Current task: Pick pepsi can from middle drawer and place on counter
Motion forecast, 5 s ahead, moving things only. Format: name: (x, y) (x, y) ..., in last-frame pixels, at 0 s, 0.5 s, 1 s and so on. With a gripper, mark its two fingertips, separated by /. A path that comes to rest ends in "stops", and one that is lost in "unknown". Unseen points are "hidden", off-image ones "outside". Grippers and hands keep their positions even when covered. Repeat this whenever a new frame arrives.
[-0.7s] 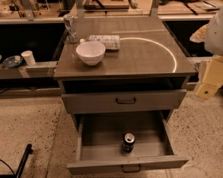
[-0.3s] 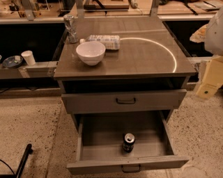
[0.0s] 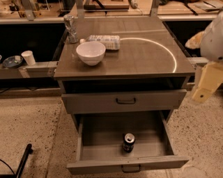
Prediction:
robot gripper: (186, 45)/(192, 101) (167, 79)/(170, 127) (159, 92)/(160, 137) (156, 96)/(156, 138) (152, 102)/(151, 142) (148, 109)/(148, 146) (141, 115)/(141, 151) (135, 119)/(135, 154) (132, 122)/(132, 153) (130, 125)/(129, 151) (127, 128)/(126, 147)

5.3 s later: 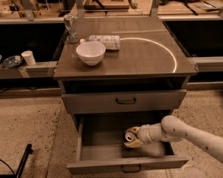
dark blue pepsi can: (129, 141) (132, 137) (136, 134) (148, 112) (158, 92) (156, 76) (156, 71) (138, 58) (120, 45) (124, 43) (125, 44)
robot gripper: (125, 132)/(125, 144) (129, 128)/(129, 143) (132, 125)/(133, 141) (142, 103)/(144, 119) (152, 82)/(154, 97) (148, 64)/(151, 79) (146, 60)/(151, 75) (129, 44)/(134, 60) (111, 31)/(115, 46) (117, 28)/(118, 41) (118, 31)/(117, 42)

